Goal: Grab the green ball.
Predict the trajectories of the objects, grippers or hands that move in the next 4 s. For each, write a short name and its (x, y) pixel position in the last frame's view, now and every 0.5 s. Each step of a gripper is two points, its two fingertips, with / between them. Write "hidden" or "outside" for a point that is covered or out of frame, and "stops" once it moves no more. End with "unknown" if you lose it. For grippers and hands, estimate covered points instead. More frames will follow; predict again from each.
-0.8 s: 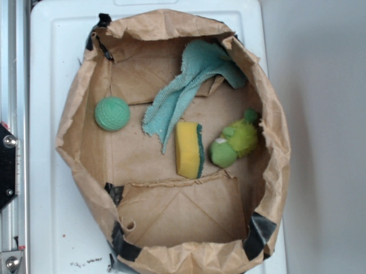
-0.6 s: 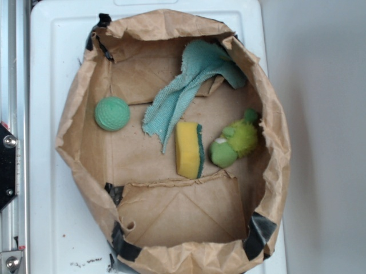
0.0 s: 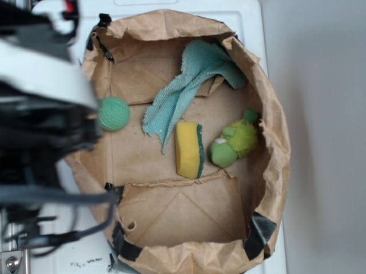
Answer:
robot's right gripper: (74, 103)/(74, 189) (151, 70)/(143, 143) (174, 60)/(163, 121) (178, 81)/(164, 134) (170, 81)/(155, 132) (154, 88)/(138, 137) (155, 101)/(137, 149) (158, 110)/(141, 154) (148, 119)/(136, 150)

